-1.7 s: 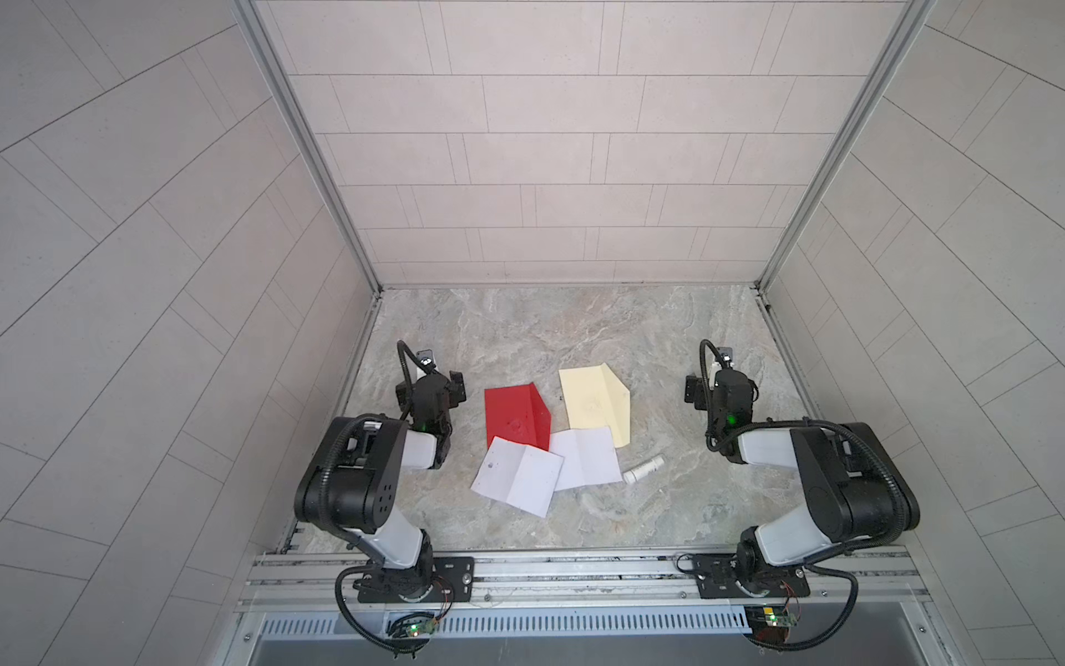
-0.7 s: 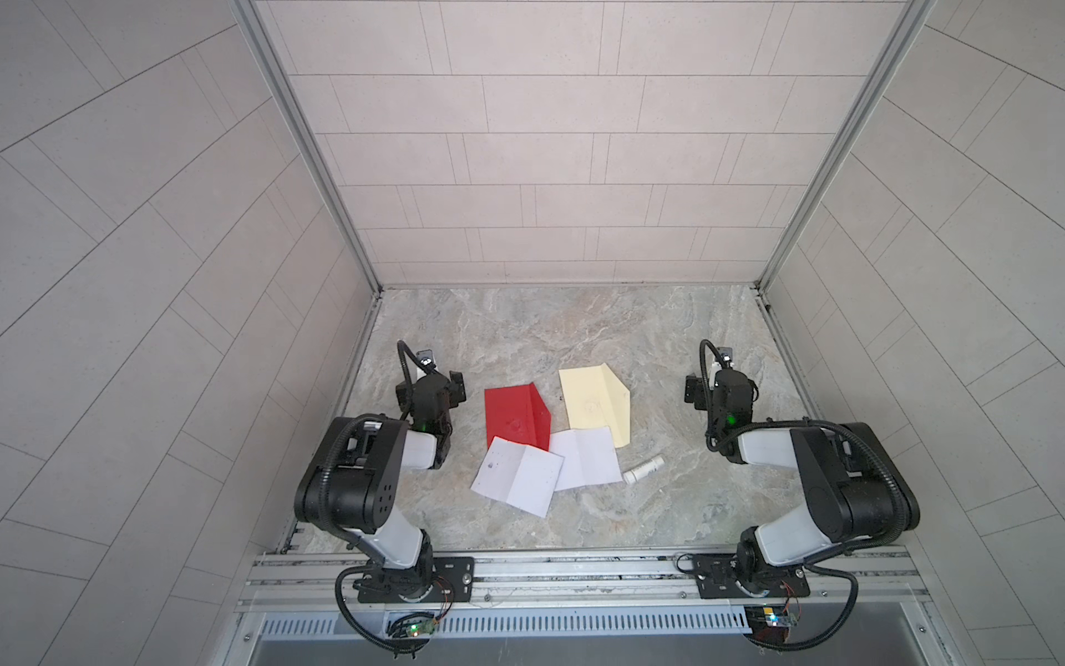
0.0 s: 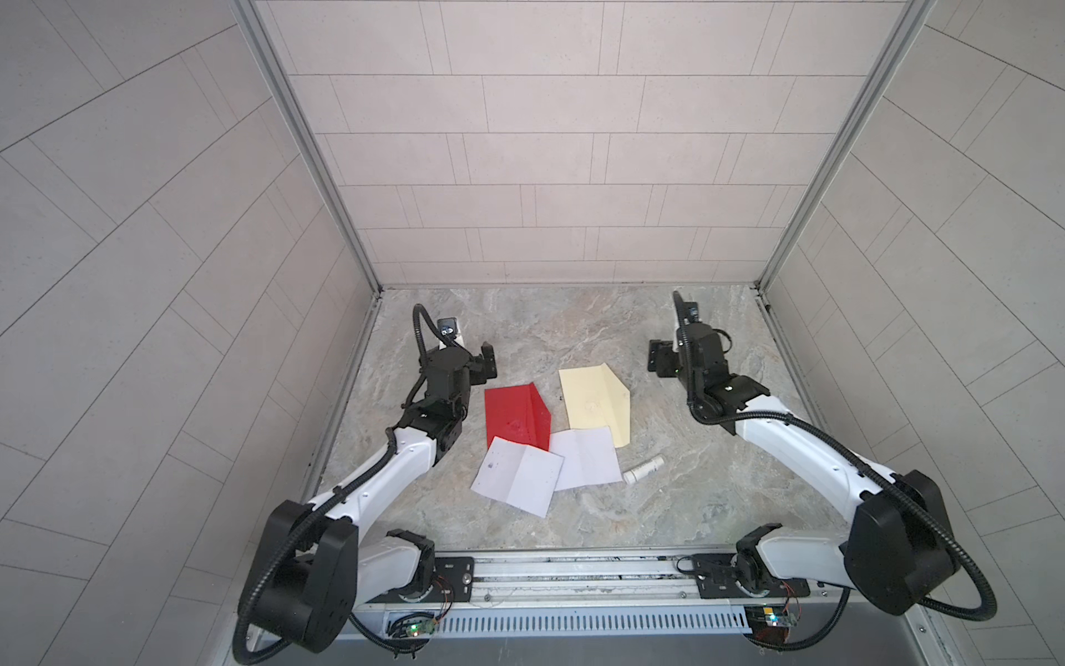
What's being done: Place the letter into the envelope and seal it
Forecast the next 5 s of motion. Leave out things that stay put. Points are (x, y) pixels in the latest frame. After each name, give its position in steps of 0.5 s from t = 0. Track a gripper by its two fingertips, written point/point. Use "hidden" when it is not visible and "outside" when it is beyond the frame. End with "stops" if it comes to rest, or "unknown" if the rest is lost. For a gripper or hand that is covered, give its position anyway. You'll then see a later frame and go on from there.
white folded letter: (517, 476) (517, 476) (517, 476) (517, 478) (518, 483) (520, 488) (523, 490) (529, 486) (546, 461) (557, 446) (560, 432)
left gripper: (433, 355)/(489, 346) (475, 407)/(513, 393) (517, 460)/(536, 439) (529, 487)/(540, 464) (526, 490)/(535, 467) (523, 491)/(530, 469) (509, 504)/(514, 479) (513, 497)/(519, 476) (541, 462)/(548, 444) (552, 450)/(555, 444) (553, 442)/(555, 437)
right gripper: (652, 345)/(712, 350) (613, 388)/(653, 399) (573, 432)/(594, 448) (549, 458)/(561, 472) (544, 464)/(553, 474) (543, 465)/(550, 473) (540, 469)/(545, 475) (542, 466)/(547, 472) (557, 440)/(560, 446) (566, 425)/(570, 431) (579, 407)/(584, 414)

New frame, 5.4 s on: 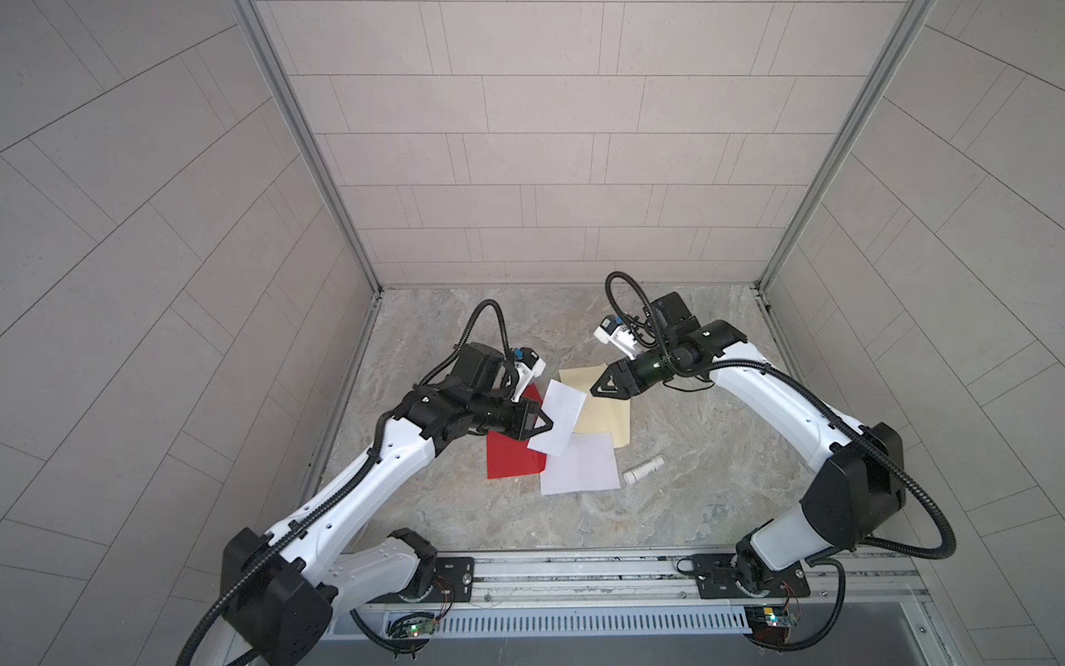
red envelope: (516, 431) (516, 431) (516, 431) (516, 431) (516, 431) (517, 432) (519, 433) (525, 427) (527, 426) (531, 423) (538, 419)
white folded letter: (557, 418) (564, 370) (571, 348) (560, 360) (547, 395) (546, 421) (548, 428) (553, 421) stops
left gripper: (551, 426)/(553, 421) (561, 380)/(561, 375) (569, 358)/(569, 353) (537, 372)/(538, 364) (492, 417)/(492, 403) (493, 447)/(490, 433) (503, 441)/(499, 430) (509, 436)/(506, 427) (514, 432)/(511, 423) (520, 428)/(517, 419) (525, 425)/(522, 416)
right gripper: (591, 388)/(596, 396) (576, 371)/(579, 380) (564, 361)/(567, 368) (564, 369)/(565, 374) (551, 401)/(554, 407) (552, 422)/(558, 428) (554, 423)/(561, 430) (559, 418)/(565, 424) (561, 415)/(567, 421) (558, 417)/(565, 424) (548, 418)/(563, 422)

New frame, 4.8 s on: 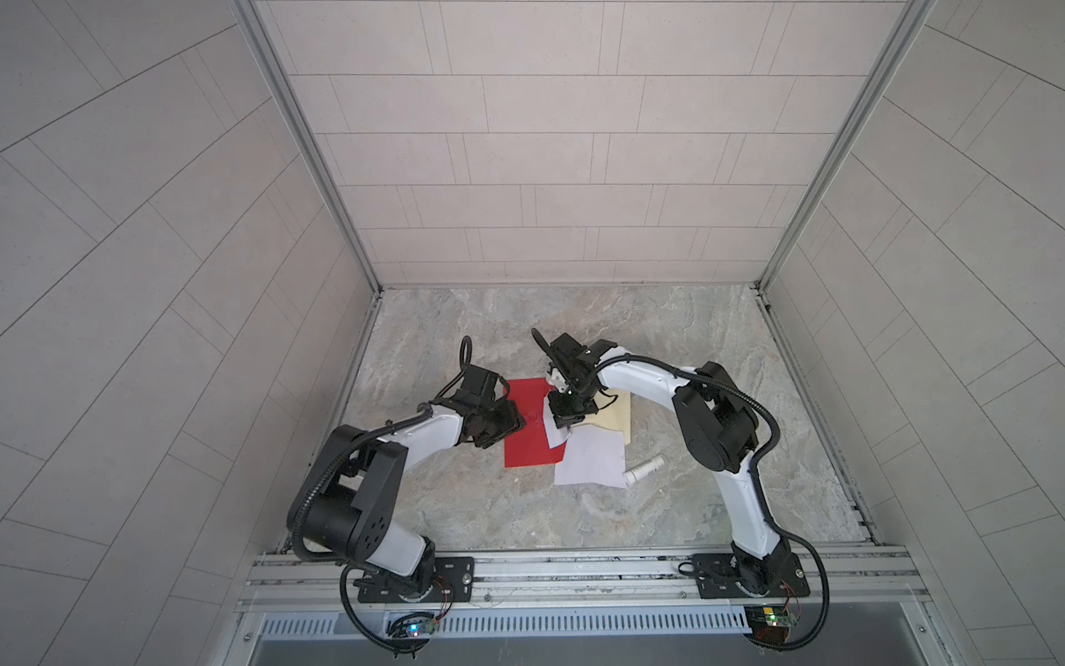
red envelope: (534, 421) (543, 416) (549, 411) stops
white glue stick: (642, 470) (644, 471) (645, 474) (646, 475) (646, 475) (646, 475) (646, 475) (646, 475) (651, 477) (659, 470) (626, 404)
left gripper: (524, 425)/(521, 416) (526, 425)/(522, 416) (526, 425)/(522, 416) (534, 423)/(530, 414) (544, 420)/(538, 406) (547, 418)/(539, 394) (531, 426)/(529, 401) (553, 443)/(557, 415) (553, 440)/(557, 412) (567, 434)/(572, 407) (605, 397)/(594, 377)
right gripper: (554, 420)/(561, 426) (539, 416)/(566, 416) (541, 411)/(578, 405) (547, 408)/(586, 404) (541, 396)/(578, 405) (536, 382)/(569, 405) (564, 369)/(571, 395) (626, 458)/(674, 463) (641, 483)/(684, 486) (653, 484)/(674, 485) (617, 422)/(625, 427)

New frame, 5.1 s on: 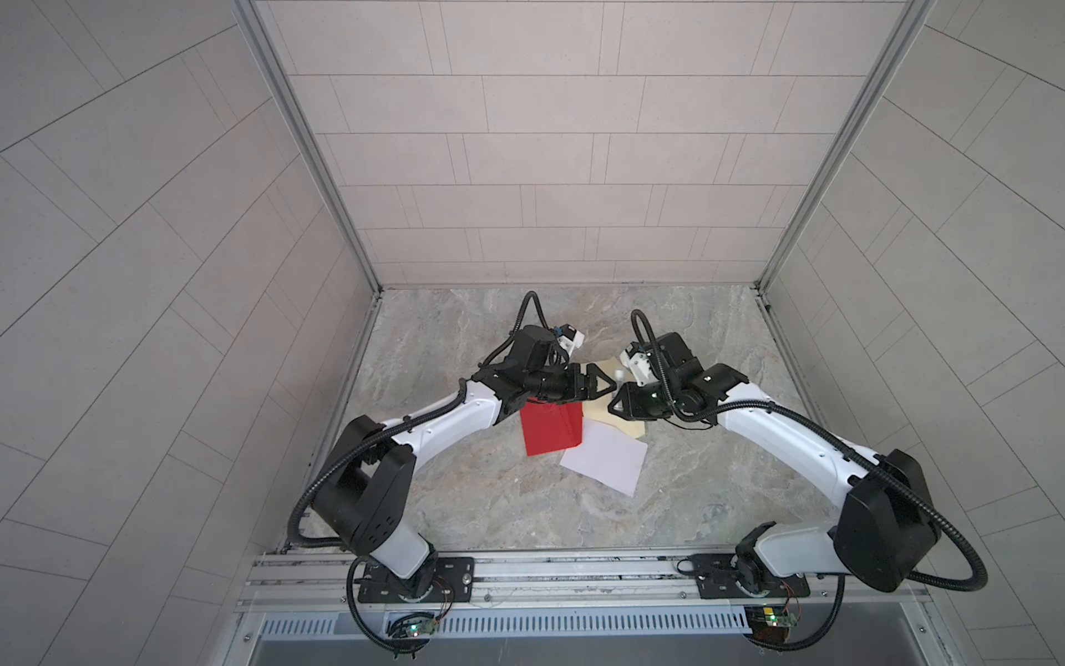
white glue stick: (617, 388) (598, 396) (591, 402) (578, 387) (562, 371) (562, 366) (561, 365) (561, 365) (573, 386) (581, 398) (587, 403)
left gripper: (614, 388)/(599, 370) (606, 382)/(592, 367) (604, 383)/(596, 373) (583, 367)/(580, 360) (557, 347)/(555, 341) (555, 343)/(554, 336) (553, 340)/(551, 333) (553, 340)/(551, 334) (535, 329)/(532, 323) (520, 360)/(518, 351) (529, 402)/(527, 393)
right gripper: (607, 406)/(614, 413) (589, 415)/(595, 421) (587, 423)/(592, 430) (585, 403)/(597, 414) (575, 375)/(597, 390) (562, 369)/(581, 380) (560, 374)/(574, 384) (562, 375)/(572, 383) (577, 397)/(583, 404) (586, 410)/(591, 416) (592, 414)/(597, 421)

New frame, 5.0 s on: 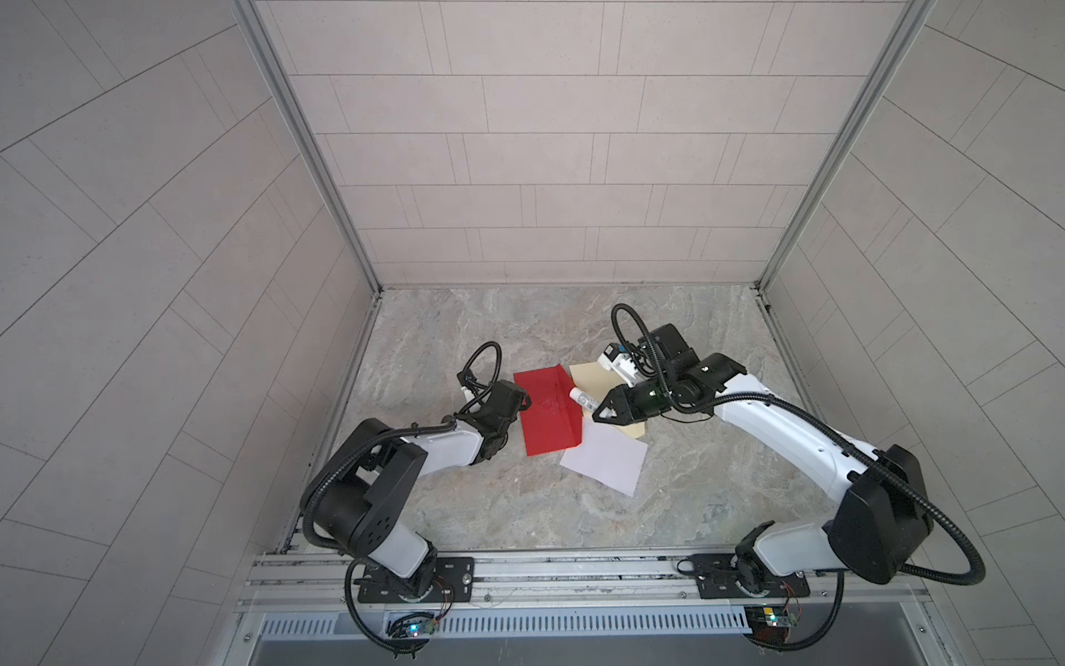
white glue stick: (587, 403) (592, 406) (591, 403) (580, 394) (572, 386) (567, 373) (562, 364) (553, 369) (550, 368) (551, 355) (555, 332)
left gripper: (529, 405)/(527, 396) (531, 405)/(529, 396) (509, 385)/(503, 368) (547, 364)/(523, 352) (567, 358)/(536, 348) (567, 350)/(538, 341) (563, 345)/(537, 335) (557, 355)/(535, 338) (557, 356)/(537, 341) (558, 345)/(546, 334) (563, 323)/(556, 314)
right gripper: (592, 415)/(597, 421) (596, 418)/(601, 425) (594, 415)/(599, 421) (585, 406)/(590, 412) (574, 396)/(580, 403) (566, 382)/(575, 391) (559, 371)/(570, 381) (553, 371)/(565, 382) (549, 376)/(561, 386) (554, 371)/(567, 384) (563, 359)/(581, 378)

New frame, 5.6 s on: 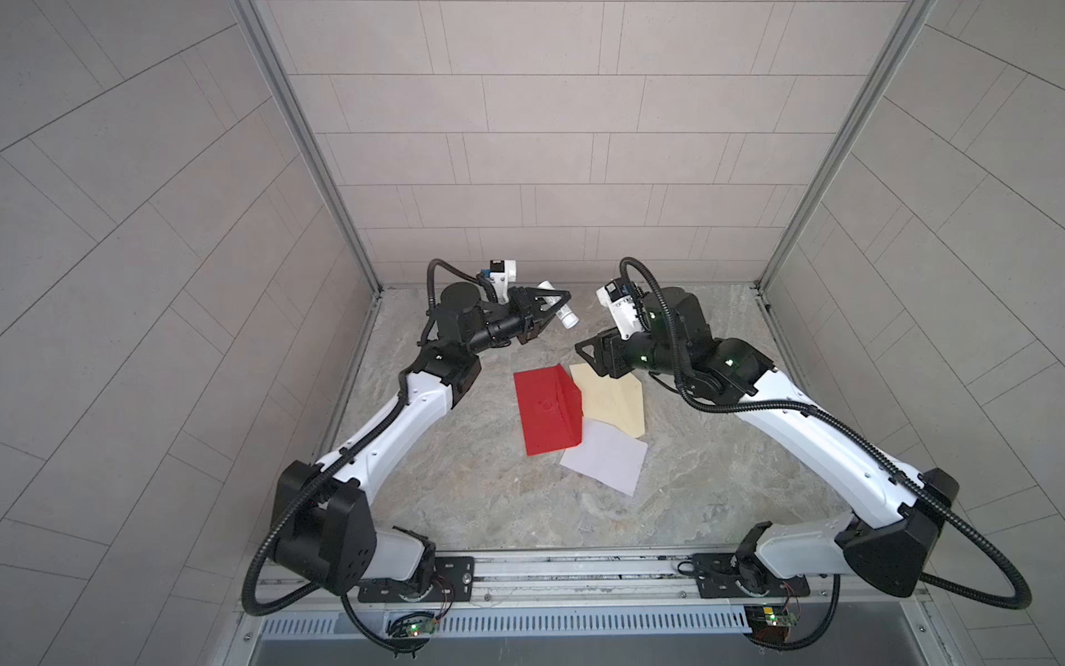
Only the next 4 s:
white glue stick: (559, 305) (562, 325) (562, 321) (564, 307) (571, 310) (567, 330) stops
left gripper: (569, 298)/(567, 291) (573, 316)/(568, 310) (575, 314)/(570, 308) (579, 305)/(577, 300) (584, 306)/(582, 300) (579, 326)/(574, 320) stops
right gripper: (574, 346)/(597, 371) (562, 349)/(587, 374) (563, 339)/(585, 359) (567, 332)/(576, 342) (564, 345)/(586, 360) (567, 340)/(592, 366) (562, 351)/(584, 371) (572, 350)/(592, 367) (583, 347)/(604, 363)

